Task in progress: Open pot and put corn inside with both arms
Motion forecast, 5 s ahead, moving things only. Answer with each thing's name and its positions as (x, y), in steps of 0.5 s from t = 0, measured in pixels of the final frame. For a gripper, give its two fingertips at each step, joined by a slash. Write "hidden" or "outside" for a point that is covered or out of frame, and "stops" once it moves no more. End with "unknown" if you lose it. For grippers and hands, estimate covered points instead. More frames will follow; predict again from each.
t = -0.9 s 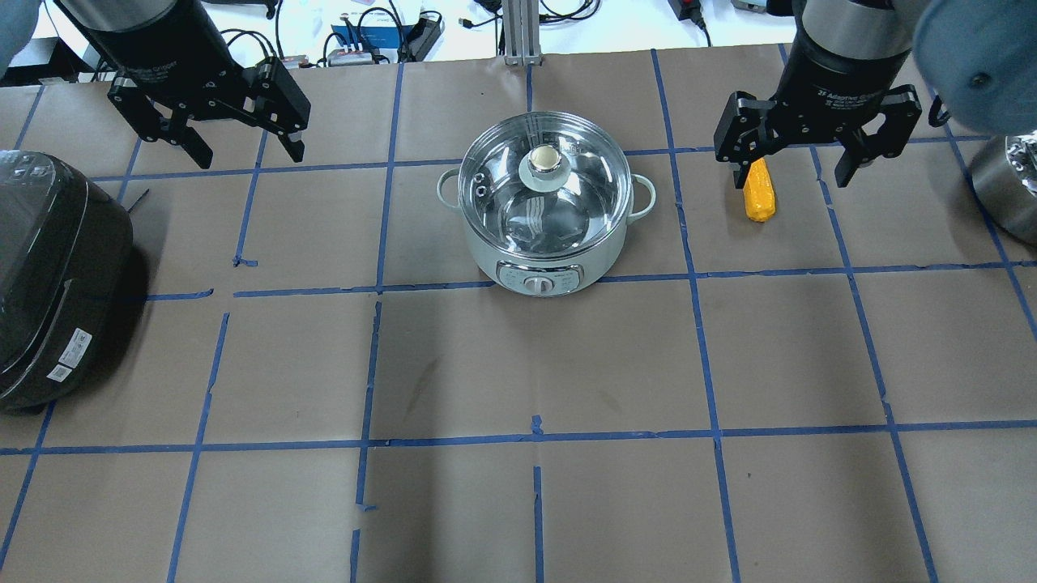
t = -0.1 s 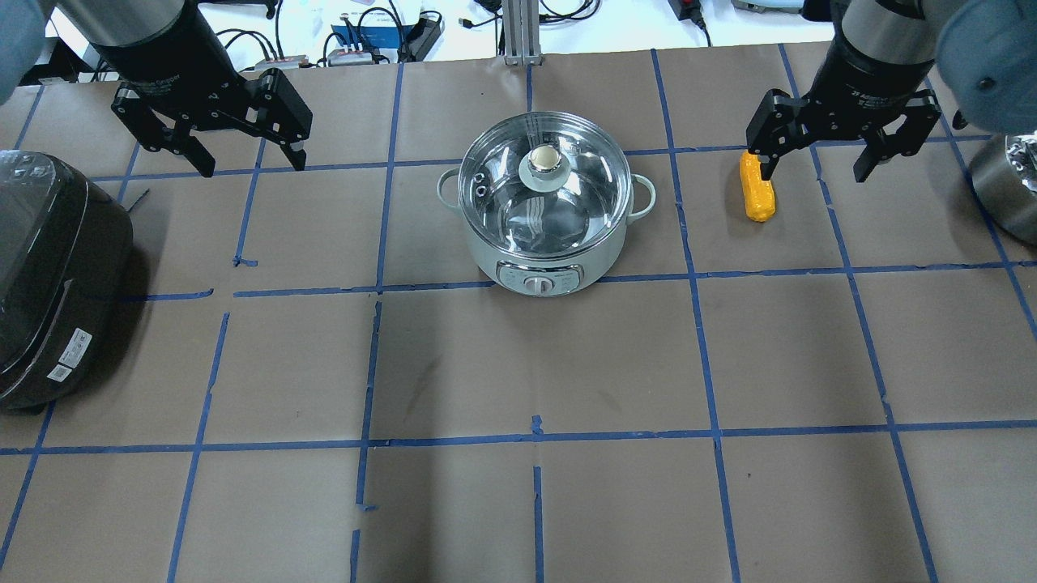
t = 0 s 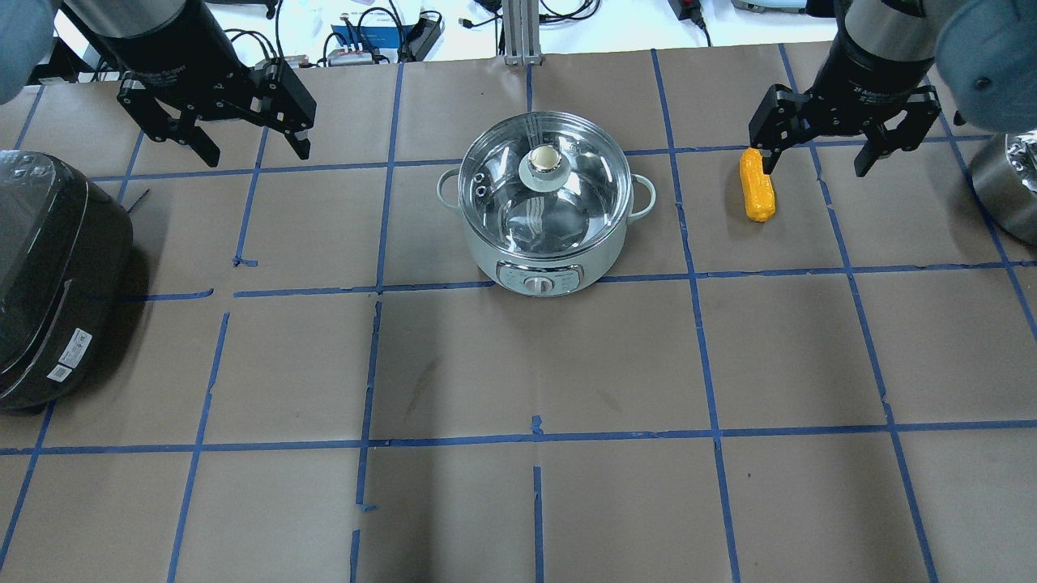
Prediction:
glass pot lid: (544, 181) (544, 181) (544, 181) (544, 181) (552, 183) (535, 167) (459, 133) (355, 145) (285, 162) (299, 192) (304, 201)
yellow corn cob: (757, 186) (757, 186) (757, 186) (759, 188) (768, 177) (766, 149) (693, 128) (613, 155) (555, 182) (551, 207) (551, 213)
robot's left gripper: (223, 160)/(306, 153) (361, 132)/(437, 118) (484, 153)/(553, 136) (525, 168)/(587, 150) (529, 174)/(584, 160) (530, 157)/(564, 149) (441, 117)/(478, 111) (286, 109)/(322, 107) (258, 158)/(287, 154) (277, 183)/(303, 180) (285, 192)/(310, 191)
robot's right gripper: (769, 168)/(854, 171) (756, 151)/(826, 151) (748, 175)/(798, 177) (737, 190)/(781, 192) (748, 186)/(771, 187) (748, 148)/(775, 148) (674, 129)/(701, 126) (575, 155)/(601, 153) (537, 187)/(562, 185) (541, 212)/(565, 211) (538, 216)/(566, 214)

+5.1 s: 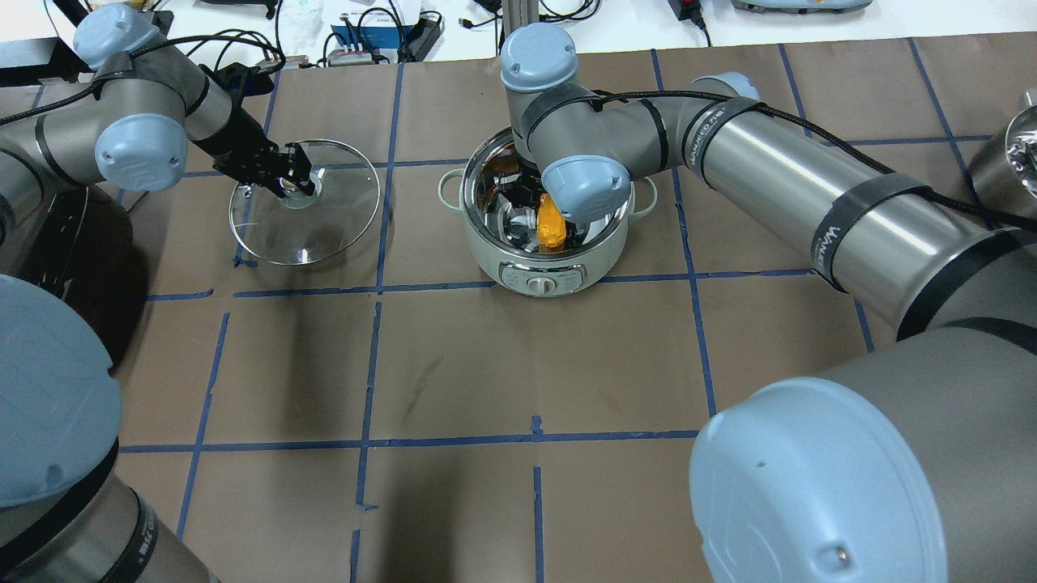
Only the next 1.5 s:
robot's left gripper: (285, 195)/(310, 193) (270, 192)/(313, 189) (234, 173)/(290, 172) (229, 176)/(301, 172)
robot's right gripper: (533, 211)/(572, 209) (571, 173)/(633, 170) (648, 180)/(723, 178) (669, 204)/(747, 202)

